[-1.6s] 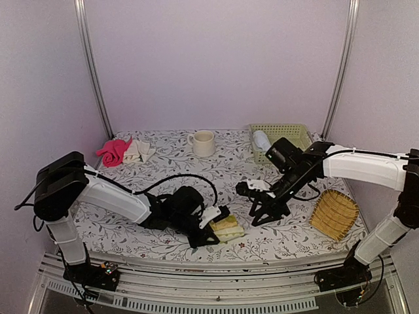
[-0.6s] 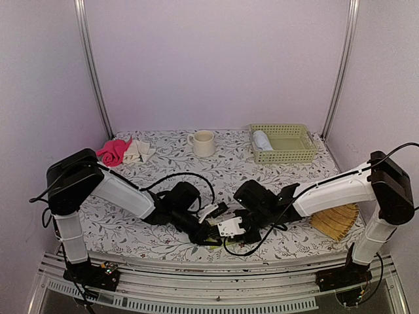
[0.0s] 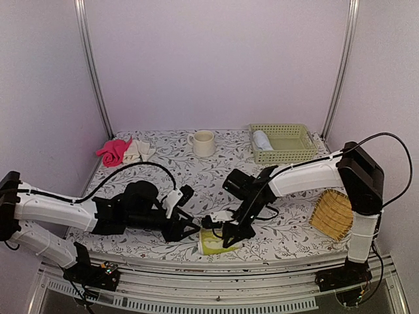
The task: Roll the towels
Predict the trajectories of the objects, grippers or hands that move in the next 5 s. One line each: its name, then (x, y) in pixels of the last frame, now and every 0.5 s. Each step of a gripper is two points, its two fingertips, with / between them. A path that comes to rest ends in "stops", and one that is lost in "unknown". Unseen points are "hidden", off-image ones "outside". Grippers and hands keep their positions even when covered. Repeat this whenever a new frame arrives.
yellow-green towel: (220, 241) hidden hidden hidden (233, 237) (232, 239) (228, 239) (227, 238) hidden hidden hidden
robot's left gripper: (193, 221)/(200, 229) (202, 238)/(208, 253) (217, 243)/(219, 252) (222, 245)/(223, 249) (225, 238)/(226, 240) (226, 239)/(228, 240) (205, 230)/(211, 236) (205, 236)/(210, 250) (221, 232)/(222, 248) (220, 235)/(220, 245) (223, 236)/(224, 242)
robot's right gripper: (225, 246)/(224, 243) (226, 246)/(226, 245) (229, 247)/(228, 246) (244, 215)/(242, 208) (258, 228)/(256, 216) (238, 244)/(235, 232) (232, 241)/(231, 238) (229, 239)/(228, 237) (230, 240)/(230, 239) (231, 241)/(230, 239) (256, 202)/(254, 195)

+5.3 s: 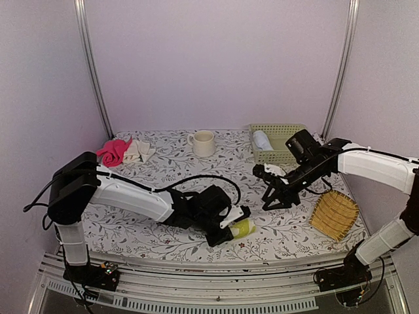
yellow-green towel: (238, 230) (237, 232) (235, 234) (233, 235) (232, 235) (233, 234) (249, 177) (274, 132) (281, 134) (279, 141) (274, 143)
robot's left gripper: (228, 235)/(230, 240) (231, 237)/(233, 241) (230, 236)/(232, 239) (229, 236)/(231, 239) (226, 236)/(227, 239) (213, 216)/(219, 225) (195, 172)/(204, 179) (190, 175)/(199, 182) stops
robot's right gripper: (263, 209)/(263, 201) (252, 231)/(251, 219) (246, 234)/(243, 220) (240, 239)/(237, 225) (235, 235)/(234, 230) (239, 231)/(238, 228) (254, 178)/(255, 176) (277, 131)/(278, 130) (284, 133)/(285, 133) (284, 144)/(285, 143) (271, 147)/(279, 144)

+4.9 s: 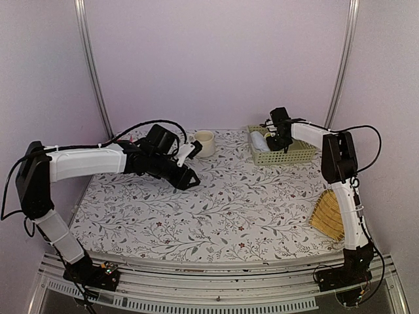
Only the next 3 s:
robot's left gripper: (191, 177)/(199, 183) (191, 179)/(199, 185) (192, 179)/(199, 185) (192, 179)/(200, 185) (192, 178)/(200, 184) (186, 177)/(195, 184) (154, 130)/(176, 140)
robot's right gripper: (273, 147)/(278, 145) (269, 151)/(279, 147) (271, 142)/(284, 136) (285, 142)/(292, 139) (280, 153)/(287, 149) (286, 154)/(296, 150) (300, 106)/(319, 99)

